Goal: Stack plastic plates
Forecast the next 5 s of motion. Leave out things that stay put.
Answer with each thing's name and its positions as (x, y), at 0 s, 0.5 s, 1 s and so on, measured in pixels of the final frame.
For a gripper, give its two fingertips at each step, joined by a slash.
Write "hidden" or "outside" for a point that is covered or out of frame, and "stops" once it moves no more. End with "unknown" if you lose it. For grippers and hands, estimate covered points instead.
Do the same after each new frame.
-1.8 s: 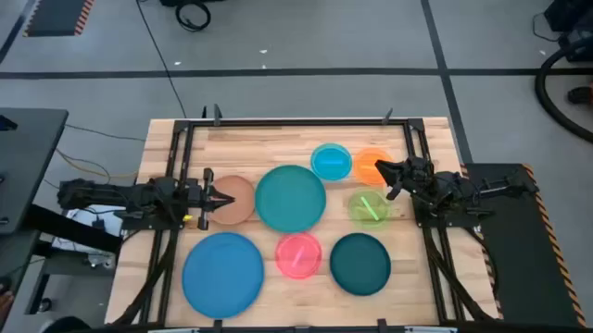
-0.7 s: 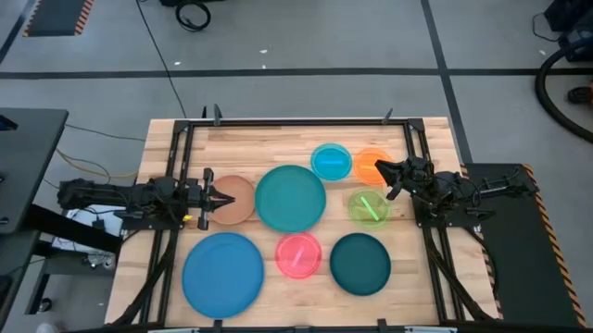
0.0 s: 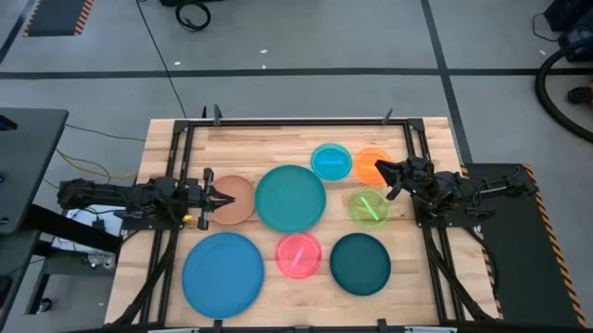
robot's left gripper: (235, 199)/(235, 201) (235, 199)/(235, 201) (235, 199)/(235, 201) (229, 192)/(229, 194) (224, 190)/(223, 192) (237, 205)/(236, 207) (242, 231)/(242, 233) (242, 247)/(241, 249) (244, 267)/(244, 269) (238, 289)/(238, 290) (223, 308)/(223, 309)
robot's right gripper: (375, 163)/(377, 160) (375, 163)/(377, 160) (375, 163)/(377, 160) (376, 162)/(377, 160) (378, 161)/(379, 158) (370, 174)/(370, 171) (362, 173)/(362, 170) (343, 180)/(345, 177) (321, 187)/(323, 183) (312, 202)/(313, 198) (312, 197)/(313, 193)

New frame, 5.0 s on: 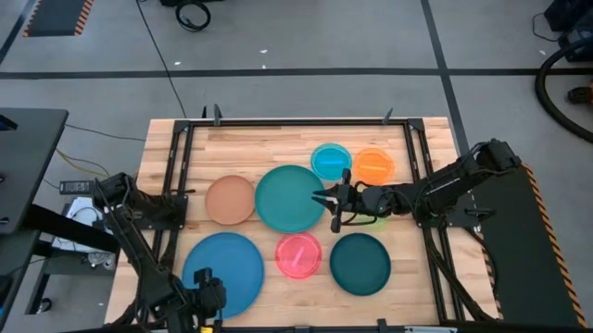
large teal plate: (290, 198) (290, 198) (290, 198) (290, 198) (290, 198) (290, 198) (289, 197) (287, 196) (288, 195) (286, 194) (269, 209)
robot's left gripper: (223, 307)/(223, 308) (245, 264)/(245, 270) (258, 240)/(256, 248) (267, 225)/(265, 233) (274, 221)/(272, 229) (272, 223)/(269, 230) (271, 223)/(269, 228) (270, 225)/(269, 226) (271, 225)/(271, 226) (271, 224)/(271, 225) (257, 240)/(257, 240)

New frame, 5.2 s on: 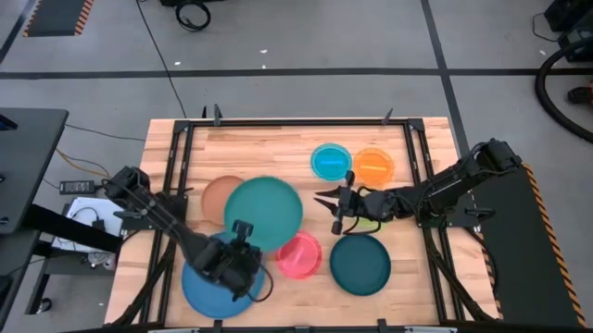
large teal plate: (263, 214) (237, 242) (218, 263) (217, 265) (217, 268) stops
robot's left gripper: (250, 251)/(250, 252) (229, 279)/(229, 280) (216, 298)/(216, 298) (217, 305)/(217, 306) (220, 305)/(220, 308) (221, 302)/(222, 311) (224, 293)/(226, 302) (231, 270)/(232, 278) (244, 246)/(244, 252) (272, 238)/(271, 243) (262, 223)/(261, 228)
robot's right gripper: (314, 197)/(316, 193) (315, 198)/(317, 193) (315, 198)/(317, 193) (315, 196)/(316, 191) (315, 196)/(316, 192) (315, 196)/(316, 192) (315, 196)/(316, 192) (315, 196)/(316, 192) (315, 206)/(316, 202) (327, 224)/(327, 220) (341, 231)/(342, 227)

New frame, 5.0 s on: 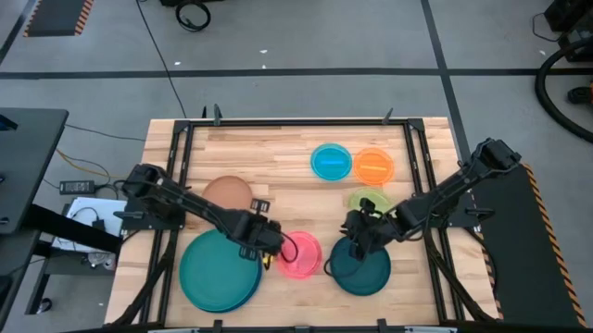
dark green plate: (359, 264) (359, 264) (359, 264) (359, 264) (359, 264) (359, 264) (354, 251) (352, 247) (345, 243) (317, 238) (285, 238)
robot's left gripper: (262, 223)/(261, 228) (266, 220)/(266, 225) (303, 236)/(300, 244) (319, 246)/(315, 253) (331, 260)/(326, 266) (334, 264)/(328, 269) (331, 266)/(329, 267) (330, 266)/(329, 266) (323, 265)/(323, 266) (303, 265)/(303, 266) (278, 269)/(278, 270)
robot's right gripper: (341, 231)/(342, 227) (352, 238)/(353, 234) (368, 245)/(370, 238) (374, 236)/(377, 228) (377, 229)/(379, 222) (376, 228)/(378, 220) (375, 228)/(378, 220) (375, 228)/(378, 220) (374, 217)/(377, 209) (363, 197)/(367, 189) (349, 192)/(353, 183)

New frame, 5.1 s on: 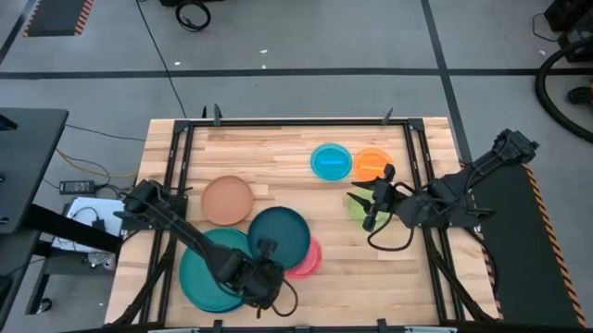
dark green plate: (279, 238) (250, 243) (238, 253) (227, 262) (220, 268) stops
robot's left gripper: (273, 269)/(273, 270) (251, 278)/(251, 279) (230, 298)/(231, 300) (225, 295)/(226, 297) (227, 294)/(228, 299) (235, 270)/(236, 276) (252, 235)/(254, 240) (259, 224)/(260, 228) (252, 219)/(254, 224) (244, 214)/(248, 220) (241, 212)/(245, 219)
robot's right gripper: (347, 193)/(351, 184) (343, 187)/(347, 177) (339, 182)/(343, 173) (338, 183)/(342, 173) (338, 183)/(341, 174) (337, 188)/(340, 179) (332, 194)/(335, 185) (334, 200)/(337, 191) stops

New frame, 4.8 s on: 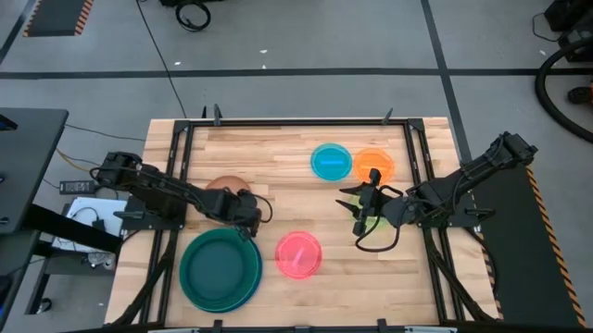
tan plate: (227, 200) (226, 199) (229, 205) (232, 211) (234, 217) (227, 238) (219, 258) (218, 264) (217, 267) (216, 266) (221, 263)
robot's left gripper: (241, 211)/(246, 219) (242, 217)/(243, 218) (242, 221)/(242, 221) (243, 222)/(243, 222) (240, 249)/(240, 249) (219, 278)/(219, 278) (223, 290)/(223, 290) (223, 294)/(223, 294) (225, 297)/(225, 297) (222, 300)/(222, 300) (227, 295)/(227, 296)

